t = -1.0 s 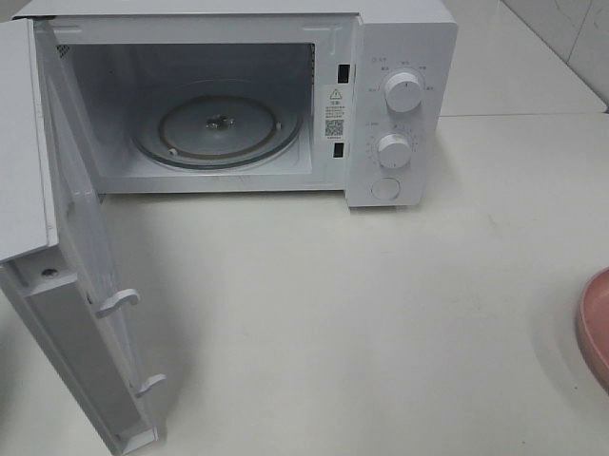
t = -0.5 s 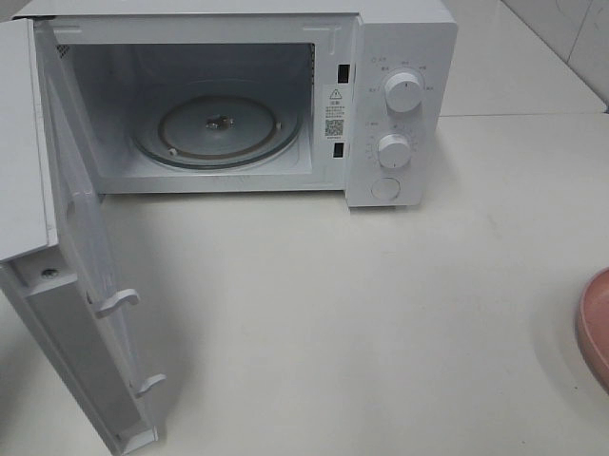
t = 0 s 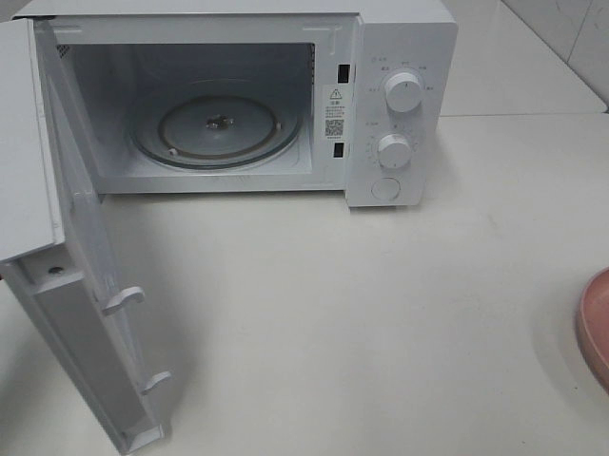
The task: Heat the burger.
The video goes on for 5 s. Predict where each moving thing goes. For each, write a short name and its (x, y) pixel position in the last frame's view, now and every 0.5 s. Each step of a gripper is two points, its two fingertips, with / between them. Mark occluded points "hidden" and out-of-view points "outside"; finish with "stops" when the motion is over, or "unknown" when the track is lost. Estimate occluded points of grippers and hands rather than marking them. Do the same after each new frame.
white microwave door: (72, 233) (156, 188) (170, 166) (184, 144) (192, 127) (192, 119) (192, 115) stops
black robot gripper: outside (111, 214)/(90, 274) (158, 187)/(146, 240) (205, 160)/(202, 206) (243, 138)/(247, 179) (268, 123)/(273, 164) (294, 108)/(309, 149) (314, 106)/(338, 142) (306, 136)/(326, 176) (284, 183)/(291, 232) (262, 230)/(257, 288)

